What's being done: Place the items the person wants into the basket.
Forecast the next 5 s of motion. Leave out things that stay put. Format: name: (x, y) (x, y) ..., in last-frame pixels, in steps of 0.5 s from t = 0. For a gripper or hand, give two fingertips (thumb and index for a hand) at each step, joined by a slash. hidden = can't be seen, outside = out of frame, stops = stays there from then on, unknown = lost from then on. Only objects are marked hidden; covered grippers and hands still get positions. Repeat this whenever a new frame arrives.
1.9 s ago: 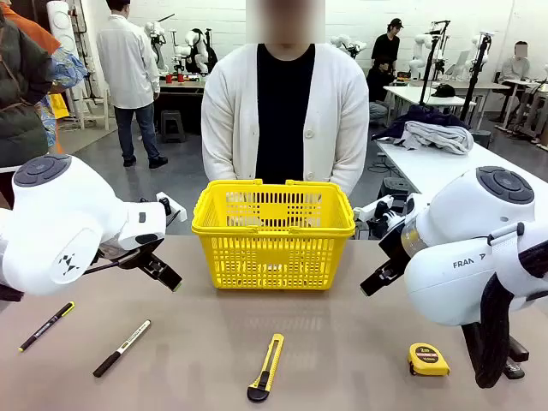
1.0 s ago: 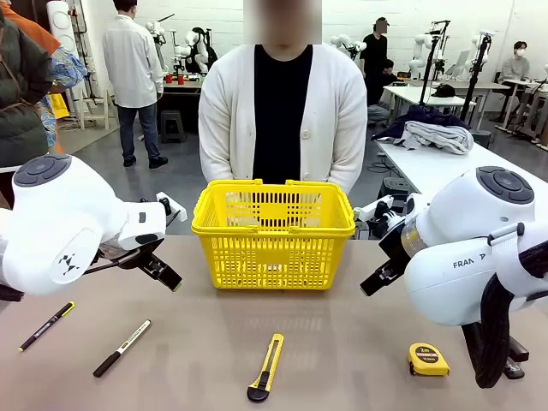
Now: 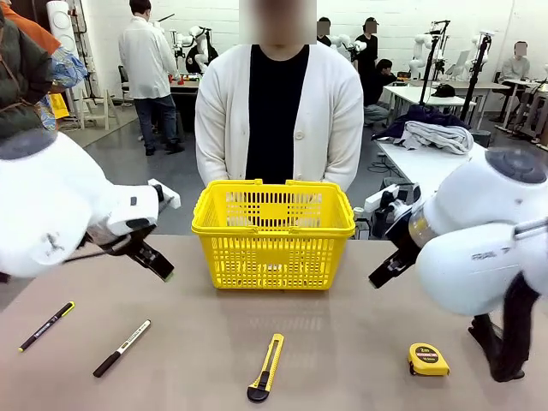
robot's left gripper: (168, 277)/(141, 257) (117, 228)/(87, 205) (108, 214)/(77, 191) (107, 215)/(77, 192) (17, 194)/(35, 184) outside outside outside stops
robot's right gripper: (397, 261)/(368, 282) (472, 224)/(435, 252) (501, 201)/(460, 231) (500, 201)/(460, 231) (498, 204)/(497, 216) outside outside outside outside stops

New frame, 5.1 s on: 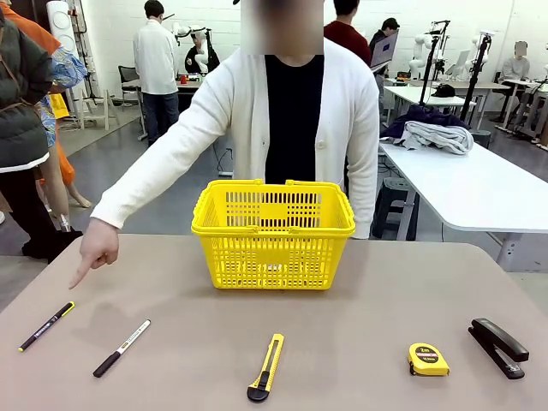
hand on the left: (108, 263)/(70, 288) (105, 266)/(66, 291) (108, 276)/(69, 300) outside outside outside outside outside outside outside outside
robot's left gripper: outside outside (17, 264)/(4, 238) (27, 292)/(11, 269) (35, 311)/(22, 288) (37, 312)/(24, 290) (40, 316)/(26, 294) (53, 329)/(33, 309) (60, 334)/(41, 314) (56, 327)/(50, 321) (55, 325)/(53, 323)

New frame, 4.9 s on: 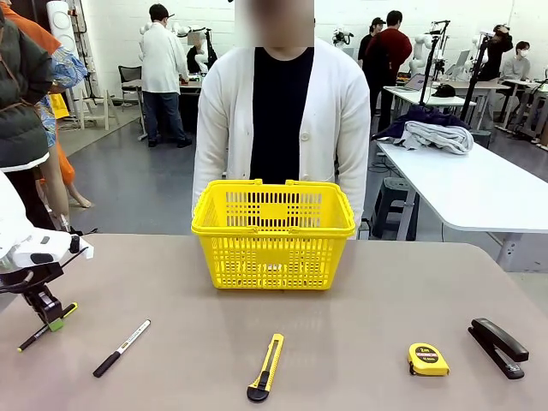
black and yellow highlighter pen: (48, 327) (41, 316) (33, 306) (14, 235) (3, 192) (30, 187) (100, 176) (170, 165) (217, 165) (231, 180) (245, 196)
robot's left gripper: (54, 324)/(53, 324) (55, 325)/(53, 322) (41, 304)/(40, 301) outside outside outside (56, 160)/(57, 157) (176, 146)/(177, 144) (229, 171)/(230, 168) (248, 193)/(248, 191) (249, 199)/(250, 197)

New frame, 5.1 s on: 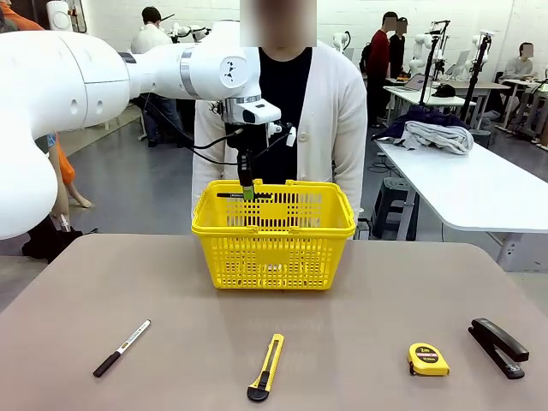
black and yellow highlighter pen: (245, 196) (247, 201) (256, 222) (258, 235) (259, 247) (259, 259) (259, 264) stops
robot's left gripper: (249, 199)/(250, 197) (253, 202)/(253, 200) (262, 226)/(262, 224) (264, 245)/(264, 243) (264, 247)/(264, 242) (264, 249)/(264, 237) (264, 244)/(265, 231) (233, 190)/(235, 177) (166, 195)/(164, 177) (148, 232)/(147, 212) (154, 233)/(151, 214)

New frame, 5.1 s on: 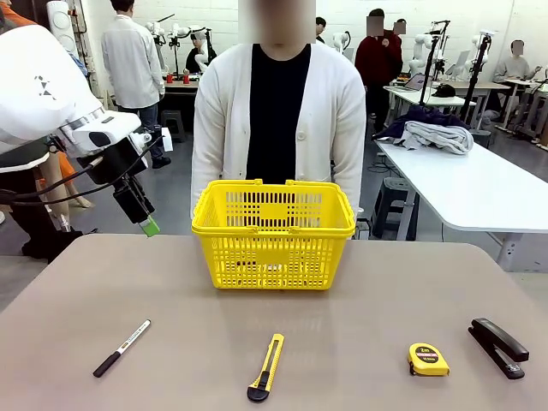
hand on the left: outside outside outside outside outside outside outside outside (166, 229)/(154, 247) (143, 290)/(125, 325) (149, 282)/(129, 315)
robot's left gripper: (154, 233)/(151, 214) (153, 231)/(150, 213) (50, 167)/(64, 151) outside outside outside stops

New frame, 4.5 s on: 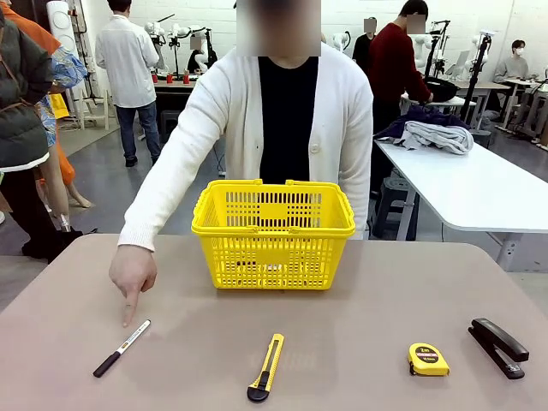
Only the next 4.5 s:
hand on the left: (143, 290)/(125, 325) (149, 282)/(129, 315) (154, 277)/(134, 307) (158, 282)/(139, 311) outside outside outside outside outside outside
robot's left gripper: outside/(0, 180) outside/(0, 180) (40, 225)/(39, 206) (83, 297)/(75, 272) (87, 303)/(78, 279) (88, 303)/(80, 280) (99, 311)/(85, 288) (132, 325)/(111, 302) (150, 339)/(129, 317) (151, 340)/(126, 321)

